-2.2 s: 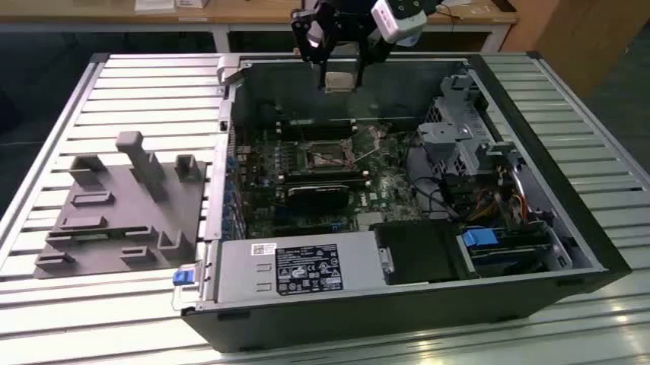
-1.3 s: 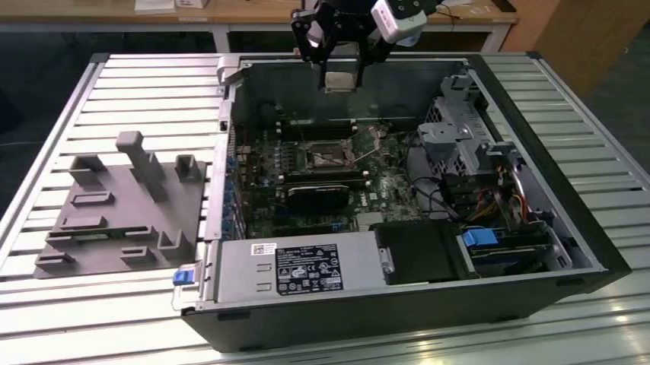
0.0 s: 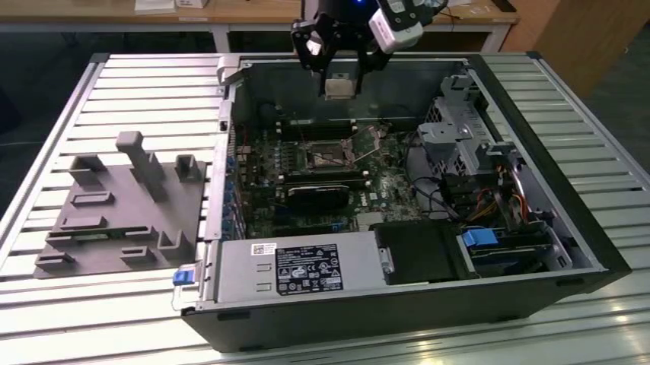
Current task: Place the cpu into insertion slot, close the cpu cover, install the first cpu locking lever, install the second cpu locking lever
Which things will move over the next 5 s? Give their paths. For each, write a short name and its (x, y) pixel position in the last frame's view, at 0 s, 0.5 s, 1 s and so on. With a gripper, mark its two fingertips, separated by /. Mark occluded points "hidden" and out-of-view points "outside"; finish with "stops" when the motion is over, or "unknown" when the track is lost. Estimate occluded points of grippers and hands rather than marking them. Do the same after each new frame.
silver square CPU: (339, 89) (339, 94) (339, 98) (338, 103) (338, 106) (338, 108) (338, 111) stops
gripper: (355, 91)/(325, 90) (355, 95)/(325, 96) (354, 100)/(325, 100) (354, 103)/(325, 104) (354, 106)/(325, 107) (353, 109)/(325, 109) (353, 111)/(325, 111) (353, 112)/(325, 112) stops

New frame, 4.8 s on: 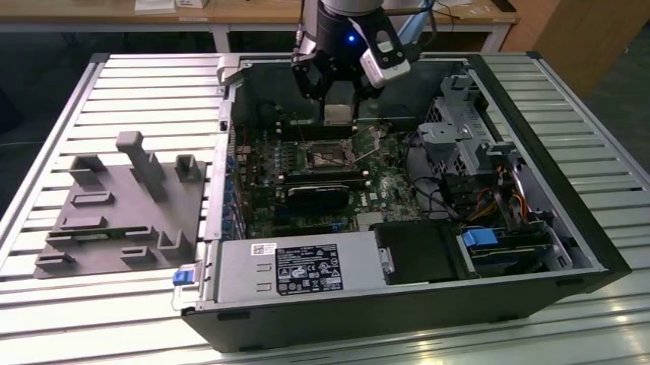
silver square CPU: (338, 115) (338, 116) (338, 118) (337, 120) (337, 122) (337, 124) (337, 125) (337, 127) stops
gripper: (353, 116)/(325, 116) (353, 117)/(325, 117) (353, 120)/(326, 118) (354, 123)/(326, 119) (354, 126)/(327, 120) (354, 128)/(328, 121) (354, 130)/(328, 122) (353, 133)/(329, 123) (353, 135)/(330, 124) stops

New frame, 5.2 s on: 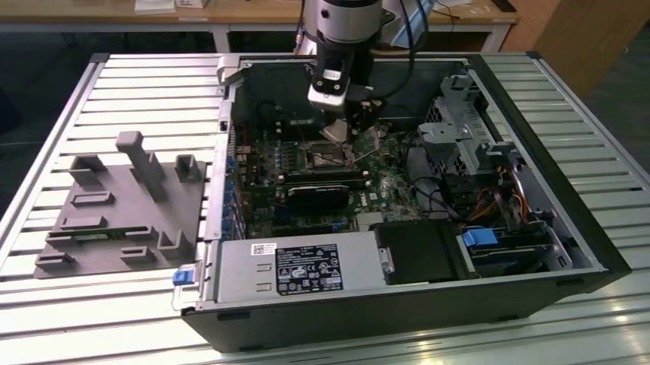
gripper: (352, 141)/(333, 126) (351, 143)/(334, 128) (350, 145)/(335, 129) (349, 148)/(336, 130) (348, 150)/(337, 132) (347, 152)/(338, 133) stops

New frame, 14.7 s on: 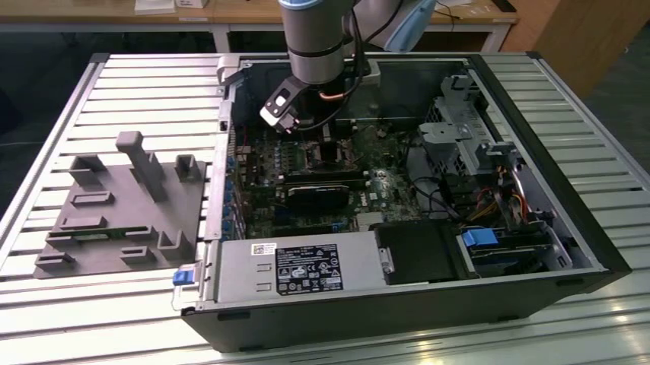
gripper: (331, 166)/(328, 146) (331, 166)/(328, 145) (331, 164)/(328, 144) (331, 163)/(328, 143) (331, 163)/(328, 143) (331, 161)/(329, 147) (330, 157)/(330, 151) (330, 154)/(330, 154) stops

